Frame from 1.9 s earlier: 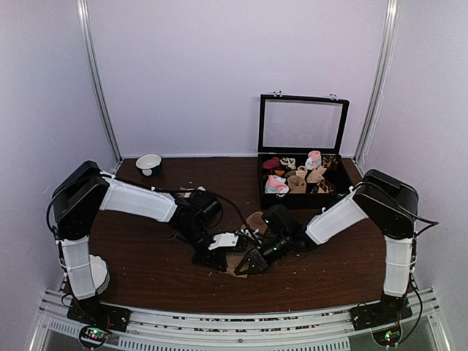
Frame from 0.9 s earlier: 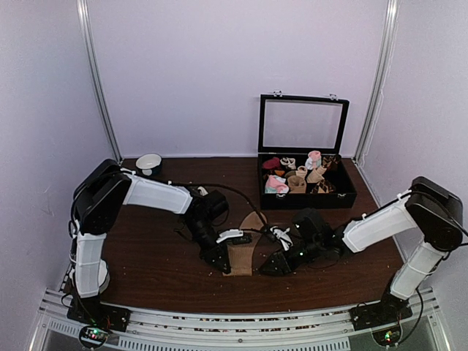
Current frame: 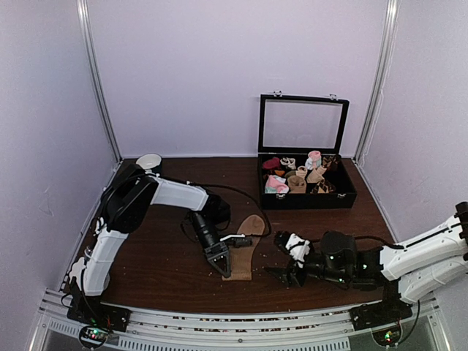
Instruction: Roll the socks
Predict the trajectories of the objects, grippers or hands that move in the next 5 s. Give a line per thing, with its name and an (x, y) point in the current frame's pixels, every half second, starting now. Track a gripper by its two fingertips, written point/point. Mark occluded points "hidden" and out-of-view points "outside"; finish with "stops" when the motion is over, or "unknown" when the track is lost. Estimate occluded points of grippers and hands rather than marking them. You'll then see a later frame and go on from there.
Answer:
brown sock: (244, 249) (244, 249) (244, 249) (242, 247) (241, 245) (241, 244) (241, 244) (241, 244) (241, 244) (238, 246) (234, 248)
robot's left gripper: (227, 277)/(227, 277) (227, 277)/(227, 277) (227, 276)/(227, 276) (215, 257)/(215, 263) (212, 257)/(209, 268) (224, 258)/(222, 269) (227, 266)/(226, 269) (230, 268)/(230, 269) (225, 269)/(225, 269) (220, 273)/(220, 274) (218, 275)/(218, 275)
robot's right gripper: (265, 268)/(277, 246) (235, 280)/(237, 267) (236, 279)/(236, 274) (235, 274)/(235, 273) (232, 268)/(232, 268) (233, 267)/(233, 266) (233, 267)/(234, 266) (242, 266)/(246, 263) (267, 272)/(275, 263) (287, 232)/(308, 222) (239, 275)/(246, 253)

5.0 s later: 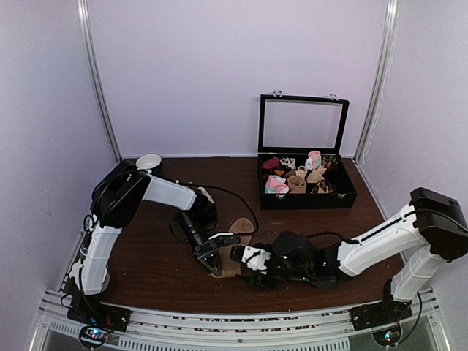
robot's left gripper: (218, 275)/(218, 275) (217, 275)/(218, 275) (215, 272)/(216, 273) (205, 252)/(205, 261) (218, 261)/(216, 270) (219, 262)/(218, 271) (222, 263)/(220, 274) (223, 267)/(223, 271) (227, 267)/(227, 268) (228, 271)/(228, 271) (223, 270)/(223, 271)
robot's right gripper: (237, 275)/(243, 254) (227, 282)/(228, 270) (225, 274)/(226, 273) (227, 270)/(227, 269) (229, 269)/(230, 268) (232, 268)/(232, 267) (232, 268)/(232, 267) (232, 268)/(232, 268) (236, 270)/(239, 267) (257, 269)/(270, 253) (280, 249)/(300, 231)

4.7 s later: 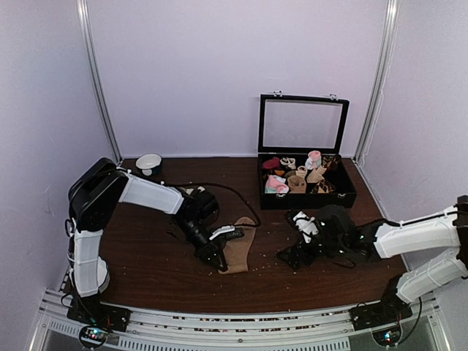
robot's left gripper: (225, 269)/(225, 270) (222, 270)/(222, 270) (221, 271)/(221, 271) (221, 271)/(221, 271) (209, 253)/(210, 259) (207, 253)/(207, 262) (219, 256)/(218, 267) (224, 259)/(223, 263) (228, 261)/(227, 263) (225, 263)/(225, 264) (222, 267)/(222, 267)
robot's right gripper: (277, 254)/(296, 237) (257, 262)/(268, 239) (232, 272)/(234, 259) (230, 275)/(230, 268) (230, 272)/(230, 269) (230, 268)/(230, 266) (233, 264)/(234, 263) (233, 264)/(234, 263) (236, 264)/(239, 261) (253, 267)/(265, 252) (278, 235)/(299, 220)

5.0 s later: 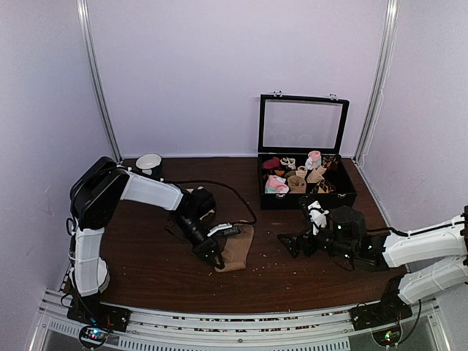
robot's left gripper: (222, 267)/(222, 267) (219, 267)/(219, 267) (218, 266)/(219, 266) (218, 266)/(219, 266) (218, 265)/(219, 266) (218, 265)/(219, 265) (207, 247)/(208, 251) (211, 249)/(209, 256) (224, 248)/(220, 260) (226, 252)/(224, 257) (226, 259)/(226, 260)
robot's right gripper: (278, 236)/(299, 222) (280, 214)/(299, 208) (238, 271)/(246, 253) (224, 275)/(226, 264) (225, 275)/(226, 264) (226, 268)/(227, 264) (226, 263)/(227, 262) (231, 258)/(231, 258) (235, 256)/(235, 256) (235, 256)/(236, 256) (238, 259)/(241, 255)

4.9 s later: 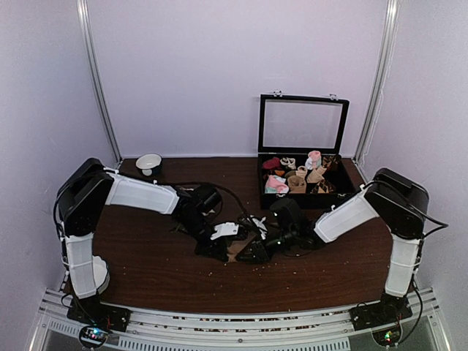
brown sock: (241, 242) (235, 247) (234, 251) (233, 252) (232, 252) (229, 250) (229, 251) (229, 252) (229, 253) (230, 253) (232, 251)
robot's left gripper: (226, 259)/(226, 260) (217, 265)/(217, 266) (220, 268)/(220, 268) (218, 271)/(218, 271) (216, 271)/(216, 271) (204, 237)/(204, 239) (230, 225)/(231, 229) (231, 230)/(234, 235) (220, 225)/(223, 231) (212, 211)/(214, 217) (212, 259)/(209, 267)
robot's right gripper: (237, 258)/(240, 255) (251, 275)/(254, 266) (234, 279)/(235, 266) (230, 278)/(230, 267) (229, 273)/(229, 267) (226, 268)/(226, 266) (227, 270)/(227, 269) (227, 271)/(227, 269) (227, 276)/(228, 275) (231, 271)/(232, 271) (236, 268)/(236, 267)

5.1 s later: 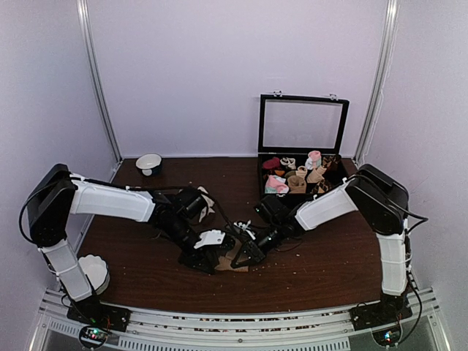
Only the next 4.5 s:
brown sock: (233, 250) (233, 250) (235, 250) (237, 249) (240, 249) (246, 249) (252, 249) (251, 252) (241, 266) (235, 269)
robot's left gripper: (217, 264)/(214, 273) (227, 260)/(223, 269) (230, 259)/(228, 266) (231, 259)/(228, 269) (232, 262)/(231, 267) (239, 263)/(237, 267) (241, 263)/(240, 266) (238, 268)/(237, 270) (227, 281)/(227, 282) (225, 284)/(226, 284)
robot's right gripper: (236, 268)/(236, 267) (236, 267)/(236, 267) (237, 265)/(237, 265) (237, 265)/(237, 265) (238, 263)/(239, 263) (246, 260)/(249, 259) (267, 252)/(272, 249) (281, 225)/(302, 213) (265, 263)/(279, 241) (251, 287)/(260, 262)

